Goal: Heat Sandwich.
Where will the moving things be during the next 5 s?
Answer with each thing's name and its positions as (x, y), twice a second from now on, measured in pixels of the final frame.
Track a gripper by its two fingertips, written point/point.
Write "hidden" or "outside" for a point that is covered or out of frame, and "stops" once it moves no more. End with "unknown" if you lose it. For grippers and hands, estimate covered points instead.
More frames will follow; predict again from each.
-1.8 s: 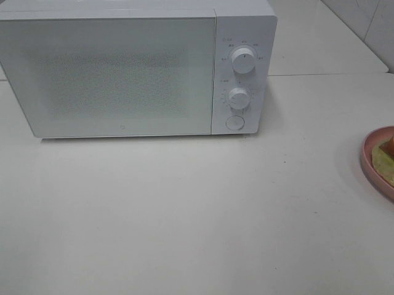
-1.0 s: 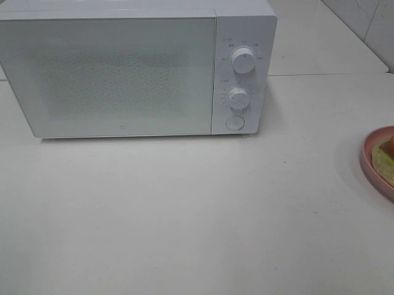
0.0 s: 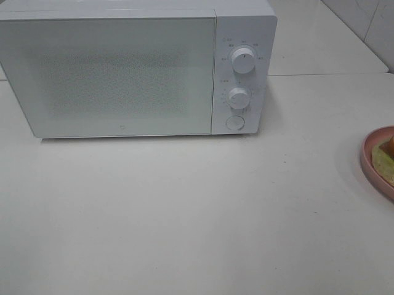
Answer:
black robot gripper: outside outside outside outside outside outside (372, 84)/(377, 53) (329, 112)/(332, 84) (265, 147)/(268, 122) (228, 153)/(235, 133) (225, 143)/(232, 131)

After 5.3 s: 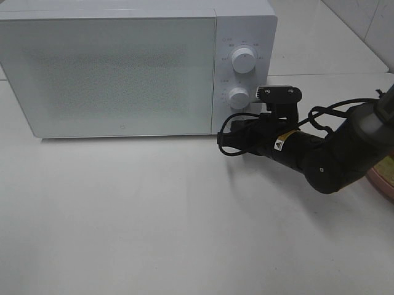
white microwave door: (116, 77) (116, 77) (116, 77) (114, 84) (112, 90) (100, 103) (73, 125) (46, 148) (36, 157) stops
black robot gripper: (229, 134)/(234, 127) (231, 134)/(236, 128) (230, 129)/(235, 124) (230, 128)/(234, 123) (230, 127)/(234, 123) (230, 126)/(234, 122) (230, 126)/(234, 123) (230, 127)/(234, 123) (233, 128)/(238, 124) (239, 129)/(243, 125) (264, 150)/(275, 145)

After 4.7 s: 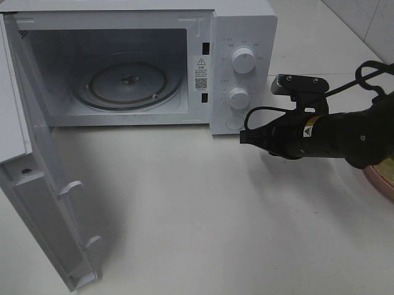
black robot gripper: (243, 139)/(247, 135) (278, 158)/(293, 153) (315, 168)/(338, 162) (352, 142)/(378, 134) (375, 133)/(393, 126) (383, 138)/(393, 132) (367, 153)/(393, 147) (356, 171)/(391, 167) (350, 183)/(385, 178) (354, 184)/(379, 179) (363, 181)/(374, 177)

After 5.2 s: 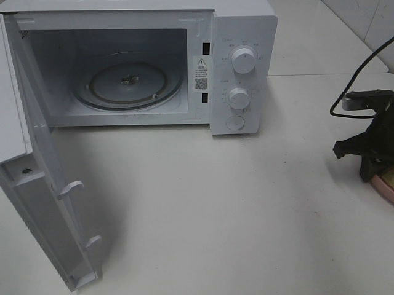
pink plate with sandwich: (393, 166) (393, 166) hidden hidden hidden (393, 144) (374, 157) (342, 165) (286, 162) (233, 155) (216, 155)
black robot gripper: (365, 181)/(372, 176) (370, 182)/(377, 178) (378, 176)/(384, 172) (388, 164)/(392, 160) (392, 174)/(393, 168) (390, 189)/(393, 181) (372, 200)/(376, 191) (339, 212)/(342, 202) (304, 213)/(304, 202) (280, 196)/(274, 186) (268, 192)/(262, 183)

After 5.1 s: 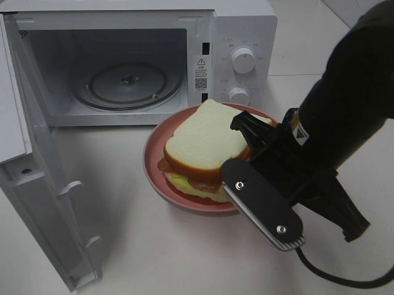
pink plate with sandwich: (214, 155) (177, 129) (150, 111) (123, 94) (115, 82) (120, 75) (124, 67) (127, 66) (134, 60) (135, 61) (134, 71)
black robot gripper: (266, 192)/(260, 183) (223, 162)/(217, 154) (193, 141)/(187, 133) (163, 120)/(158, 113) (152, 107)/(148, 100) (154, 99)/(150, 92) (157, 91)/(153, 84) (158, 89)/(155, 82) (163, 82)/(159, 76) (162, 84)/(158, 77) (156, 101)/(157, 86)

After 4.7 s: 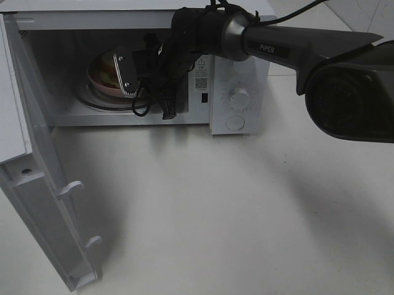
black robot gripper: (159, 93)/(156, 86) (155, 106)/(158, 85) (160, 128)/(177, 109) (178, 148)/(204, 132) (222, 170)/(253, 153) (282, 187)/(318, 169) (351, 165)/(379, 141) outside outside outside outside

